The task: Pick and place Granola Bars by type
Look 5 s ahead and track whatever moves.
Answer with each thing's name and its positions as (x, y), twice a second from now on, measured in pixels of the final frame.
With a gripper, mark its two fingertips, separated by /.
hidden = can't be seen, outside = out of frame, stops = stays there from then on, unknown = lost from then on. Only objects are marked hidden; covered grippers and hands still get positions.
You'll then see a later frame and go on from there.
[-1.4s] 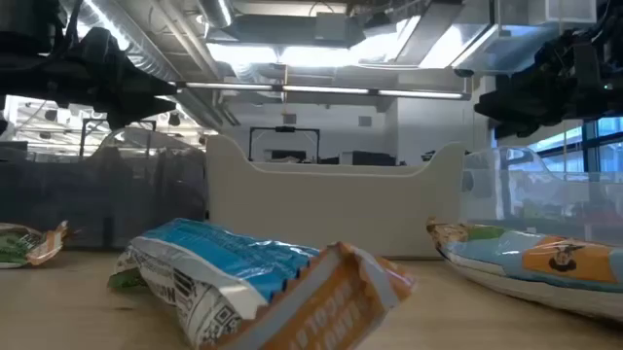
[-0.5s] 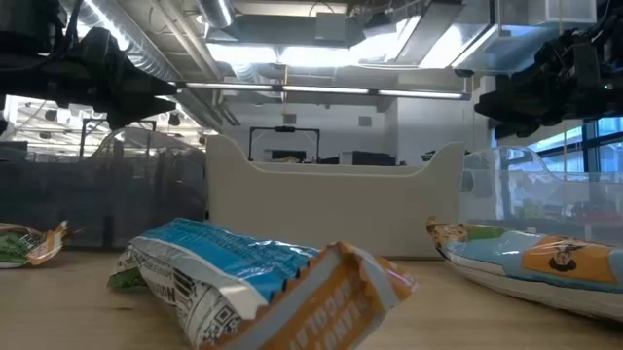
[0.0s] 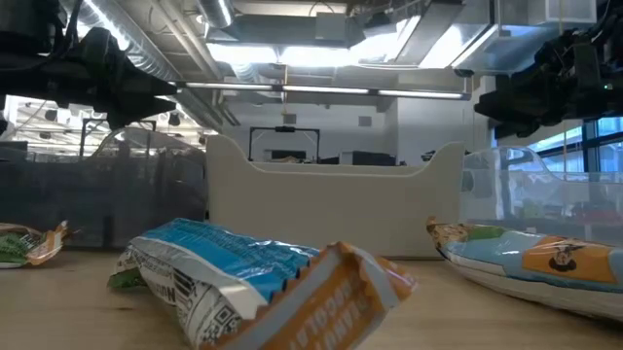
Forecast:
robot's right gripper: (479, 101)/(475, 109) (479, 101)/(475, 109) (479, 101)/(475, 109) (479, 101)/(475, 109) (479, 101)/(475, 109) (479, 91)/(474, 100) (498, 13)/(486, 26) outside outside/(502, 11) outside/(611, 34) outside

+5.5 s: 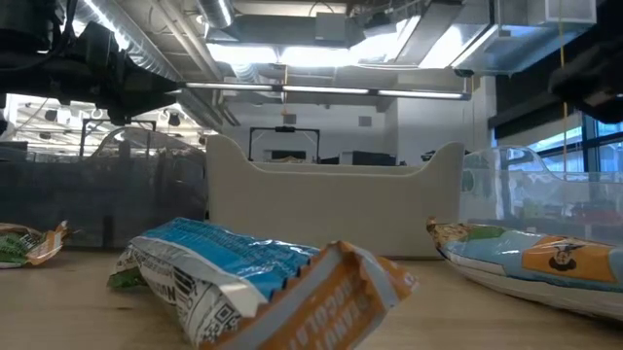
light blue and orange granola bar: hidden hidden hidden hidden hidden (540, 139) (547, 206) (549, 226) stops
robot's left gripper: (175, 100)/(176, 88) (175, 100)/(176, 88) (175, 100)/(176, 88) (175, 100)/(176, 88) (175, 101)/(176, 87) (175, 101)/(176, 87) (175, 101)/(176, 87) (175, 101)/(176, 87) (175, 100)/(176, 87) (173, 102)/(181, 93) (124, 157)/(145, 155)
robot's right gripper: outside outside outside outside (574, 105)/(559, 98) (562, 162)/(549, 152) (577, 183)/(554, 165) (580, 115)/(556, 107) (543, 49)/(521, 66) (511, 29)/(496, 48) (503, 40)/(490, 56)

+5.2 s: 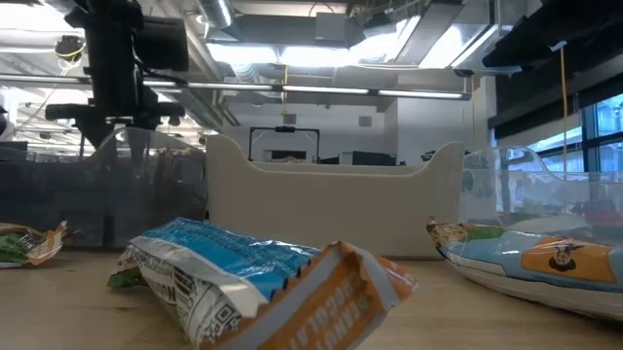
robot's left gripper: (112, 169)/(135, 169) (111, 174)/(134, 175) (113, 173)/(138, 176) (96, 176)/(129, 176) (53, 172)/(91, 181) (38, 185)/(75, 200) (36, 204)/(73, 222) (42, 210)/(78, 228) (41, 213)/(77, 230) (49, 216)/(82, 232) (65, 216)/(86, 231)
robot's right gripper: (498, 49)/(485, 63) (497, 65)/(483, 75) (498, 65)/(483, 74) (497, 63)/(481, 71) (497, 63)/(481, 71) (497, 63)/(481, 71) (497, 63)/(481, 71) (499, 66)/(483, 74) stops

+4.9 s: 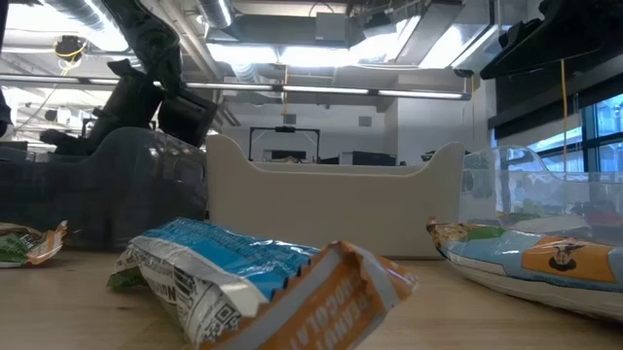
green and purple granola bar: hidden hidden hidden hidden hidden hidden hidden (183, 67) (117, 68) (92, 125) (99, 156)
robot's left gripper: (61, 216)/(85, 231) (104, 214)/(110, 228) (118, 213)/(129, 227) (109, 211)/(125, 226) (108, 221)/(122, 230) (117, 222)/(121, 225) (147, 175)/(152, 176) (206, 83)/(208, 77) (153, 77)/(148, 69) (125, 136)/(115, 132) (114, 166)/(105, 166)
robot's right gripper: (499, 68)/(483, 75) (499, 68)/(483, 75) (499, 68)/(483, 75) (499, 68)/(483, 75) (499, 68)/(483, 74) (499, 68)/(483, 74) (498, 69)/(482, 74) (498, 68)/(481, 72) (488, 60)/(474, 67) stops

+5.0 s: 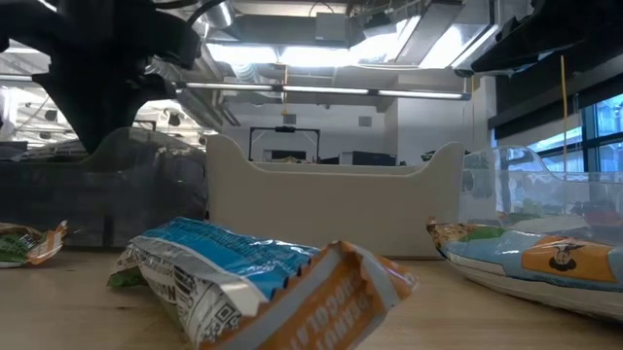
green and purple granola bar: (99, 156) (98, 199) (95, 217) (94, 221) stops
robot's left gripper: (114, 166)/(105, 166) (120, 164)/(108, 164) (129, 158)/(114, 157) (145, 158)/(131, 154) (158, 125)/(140, 111) (253, 122)/(247, 116) (268, 160)/(258, 159) (264, 208)/(253, 213) (247, 218)/(236, 223) (244, 219)/(235, 224) (239, 221)/(235, 223)
robot's right gripper: (487, 58)/(474, 67) (487, 58)/(474, 67) (487, 58)/(474, 67) (487, 58)/(474, 67) (487, 58)/(474, 67) (488, 59)/(474, 66) (473, 63)/(466, 68) (478, 85)/(472, 91) stops

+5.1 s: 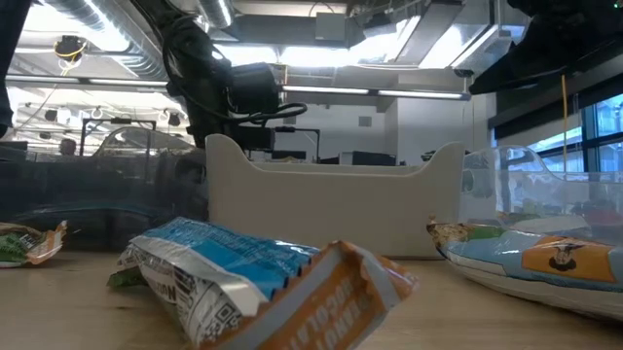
light blue and red granola bar: hidden hidden (297, 90) (321, 133) hidden hidden hidden hidden hidden hidden hidden
robot's left gripper: (239, 221)/(236, 223) (239, 187)/(238, 188) (284, 105)/(283, 103) (308, 149)/(308, 147) (310, 153)/(310, 149) (293, 95)/(292, 88) (255, 67)/(256, 60) (244, 72)/(244, 65) (239, 83)/(240, 77) stops
robot's right gripper: (477, 83)/(471, 90) (477, 84)/(471, 90) (477, 83)/(471, 90) (476, 81)/(471, 90) (480, 80)/(474, 91) (456, 11)/(451, 29) (390, 17)/(399, 25) (337, 93)/(347, 98) (320, 157)/(331, 156) (318, 183)/(337, 186) (317, 189)/(338, 194)

